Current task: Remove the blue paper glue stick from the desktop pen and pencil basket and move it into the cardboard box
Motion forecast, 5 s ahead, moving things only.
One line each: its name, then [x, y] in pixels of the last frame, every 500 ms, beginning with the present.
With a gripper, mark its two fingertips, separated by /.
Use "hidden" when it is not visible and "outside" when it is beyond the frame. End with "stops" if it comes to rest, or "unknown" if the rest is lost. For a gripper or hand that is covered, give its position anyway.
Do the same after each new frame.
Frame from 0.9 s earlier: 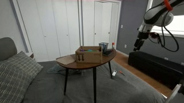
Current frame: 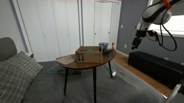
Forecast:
gripper: [136, 48]/[133, 49] [126, 36]/[122, 38] [121, 31]/[118, 33] [121, 31]/[117, 33] [115, 35]/[112, 36] [109, 39]/[107, 40] [107, 41]/[106, 42] [106, 42]/[105, 43] [107, 44]/[105, 44] [107, 45]/[106, 45] [107, 45]/[106, 46]

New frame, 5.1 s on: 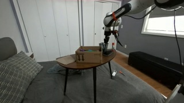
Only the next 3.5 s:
blue glue stick: [104, 47] [104, 43] [101, 37] [97, 37] [94, 41] [91, 46] [95, 51] [95, 51]
gripper: [107, 45]/[106, 46] [105, 40]/[104, 41] [104, 34]/[103, 35] [98, 32]/[97, 32] [96, 38]/[95, 37] [94, 44]/[94, 43] [95, 42]/[94, 41] [105, 33]/[105, 32]

